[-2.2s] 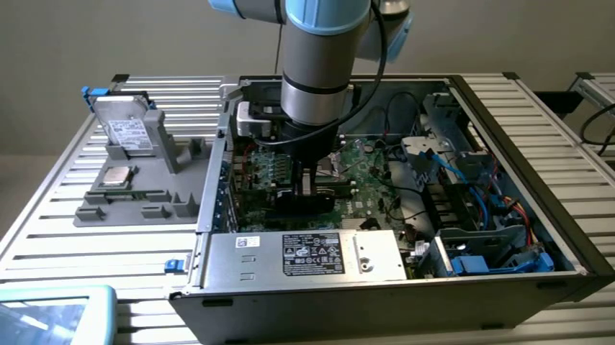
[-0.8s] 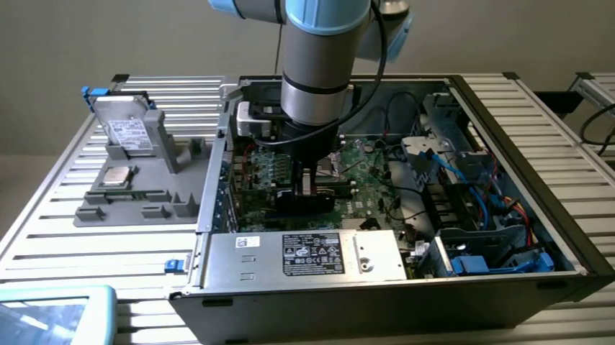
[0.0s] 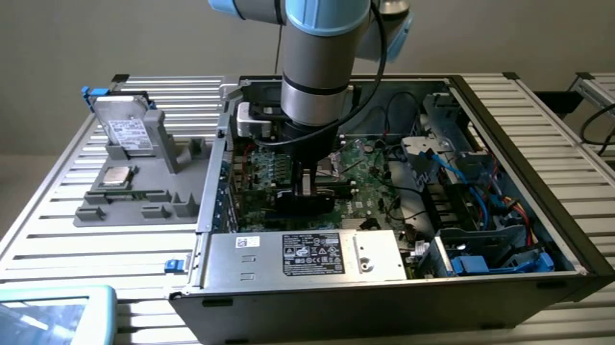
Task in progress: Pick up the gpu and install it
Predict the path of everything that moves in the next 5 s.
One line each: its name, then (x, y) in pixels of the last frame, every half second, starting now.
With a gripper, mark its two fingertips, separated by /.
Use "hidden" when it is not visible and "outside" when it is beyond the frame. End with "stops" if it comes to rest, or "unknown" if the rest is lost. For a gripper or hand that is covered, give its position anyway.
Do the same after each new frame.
gripper: (296, 200)/(297, 208) (296, 200)/(297, 208) (296, 200)/(297, 208) (296, 200)/(296, 208) (296, 201)/(296, 209) (296, 201)/(296, 209) (296, 201)/(296, 209) (295, 199)/(296, 211) (296, 190)/(297, 211) (295, 180)/(296, 204) (291, 170)/(293, 194)

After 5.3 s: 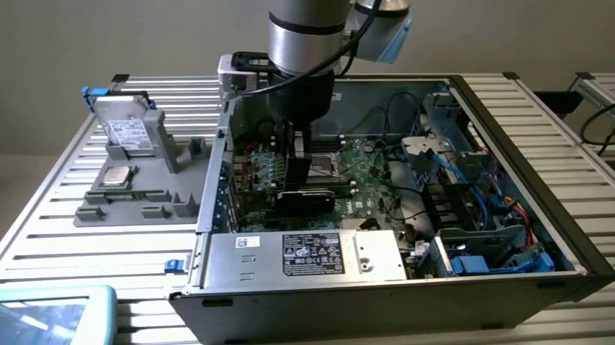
gripper: (290, 165)/(291, 188) (290, 164)/(291, 188) (290, 164)/(291, 188) (290, 167)/(291, 187) (290, 173)/(291, 181) (290, 177)/(290, 177) (290, 177)/(290, 178) (284, 179)/(284, 179) (275, 182)/(275, 182) (275, 185)/(275, 185) (276, 187)/(276, 187)

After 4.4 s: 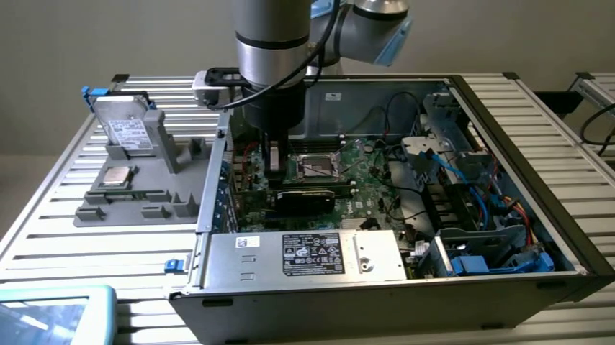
gripper: (275, 184)/(275, 185) (275, 187)/(275, 187) (275, 187)/(275, 187) (275, 188)/(275, 189) (276, 190)/(276, 191) (275, 192)/(275, 192) (278, 185)/(278, 185) (292, 187)/(292, 187) (300, 188)/(300, 188) stops

